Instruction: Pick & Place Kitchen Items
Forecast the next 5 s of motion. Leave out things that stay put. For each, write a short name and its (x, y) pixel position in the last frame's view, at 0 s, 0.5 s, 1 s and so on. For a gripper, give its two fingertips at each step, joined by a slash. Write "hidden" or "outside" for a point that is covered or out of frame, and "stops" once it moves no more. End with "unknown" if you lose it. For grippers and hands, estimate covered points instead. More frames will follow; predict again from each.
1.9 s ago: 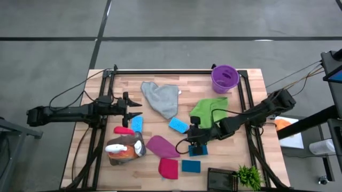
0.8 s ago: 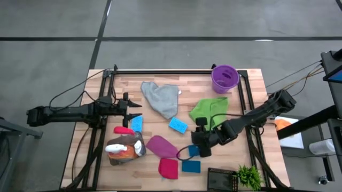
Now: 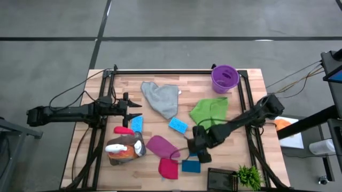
dark blue sponge: (198, 150) (198, 150) (198, 147) (199, 148) (213, 162) (221, 175) (221, 179) stops
robot's right gripper: (197, 154)/(195, 142) (199, 160)/(197, 148) (199, 151)/(198, 148) (199, 148)/(199, 148) (212, 168)/(212, 168) (222, 180)/(222, 180) (220, 182)/(220, 182) (220, 182)/(220, 182) (220, 181)/(220, 177) (218, 183)/(217, 171) (190, 179)/(189, 167)

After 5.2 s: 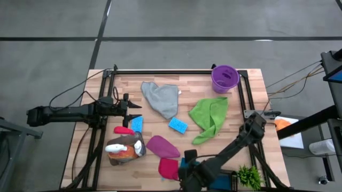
dark blue sponge: (190, 165) (190, 165) (186, 172) (183, 178) (184, 183) (198, 177) (208, 176) (216, 179) (219, 179) stops
robot's right gripper: (187, 174)/(186, 163) (190, 172)/(189, 163) (191, 168)/(191, 167) (187, 172)/(187, 172) outside (202, 180)/(201, 180) (218, 182)/(218, 182) (221, 184)/(221, 184) (220, 181)/(220, 181) (220, 183)/(220, 176) (220, 190)/(219, 178)

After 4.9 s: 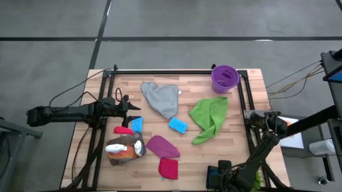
robot's right gripper: (220, 189)/(220, 177) (219, 187)/(219, 176) (218, 182)/(218, 177) (217, 183)/(217, 172) (219, 183)/(219, 173) (218, 183)/(218, 177) (217, 179)/(217, 179) (219, 178)/(219, 171) (207, 174)/(207, 165) (172, 179)/(169, 170) (170, 147)/(170, 138)

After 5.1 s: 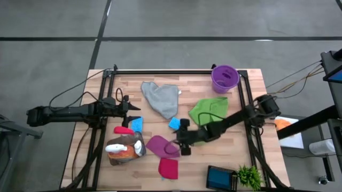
light blue sponge: (178, 125) (178, 125) (177, 126) (175, 129) (170, 141) (184, 153) (203, 168) (218, 177) (220, 174) stops
robot's right gripper: (173, 142)/(173, 134) (177, 135)/(178, 128) (179, 131)/(180, 126) (177, 133)/(177, 133) (171, 149)/(171, 148) (190, 157)/(190, 157) (210, 172)/(210, 172) (224, 183)/(224, 183) (223, 179)/(223, 179) (223, 180)/(223, 180) (223, 188)/(224, 176)

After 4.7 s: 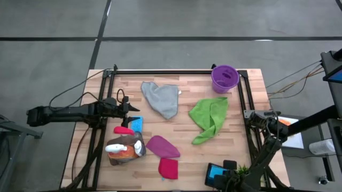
purple cloth: (162, 147) (162, 147) (162, 147) (162, 147) (162, 147) (163, 147) (167, 147) (171, 146) (181, 139) (198, 111) (211, 72)
robot's right gripper: (223, 182)/(223, 178) (220, 185)/(221, 172) (194, 171)/(193, 159) (180, 162)/(177, 151) (177, 160)/(175, 153) (175, 156)/(173, 150) (171, 146)/(171, 146) (169, 149)/(169, 149) (186, 140)/(186, 140) (205, 100)/(205, 100) (223, 70)/(223, 70)

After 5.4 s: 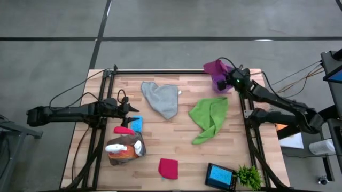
purple cloth: (215, 68) (215, 72) (219, 75) (222, 77) (224, 80) stops
green cloth: (210, 117) (210, 117) (210, 117) (210, 117) (210, 117) (210, 117) (210, 118) (202, 118) (178, 117) (199, 126) (203, 127)
robot's right gripper: (226, 73)/(226, 73) (222, 78)/(222, 78) (225, 83)/(225, 83) (222, 82)/(228, 76) (208, 91)/(212, 83) (196, 116)/(198, 107) (194, 122)/(195, 113) (185, 115)/(185, 114) (184, 101)/(184, 101) (197, 115)/(197, 115) (203, 127)/(203, 127)

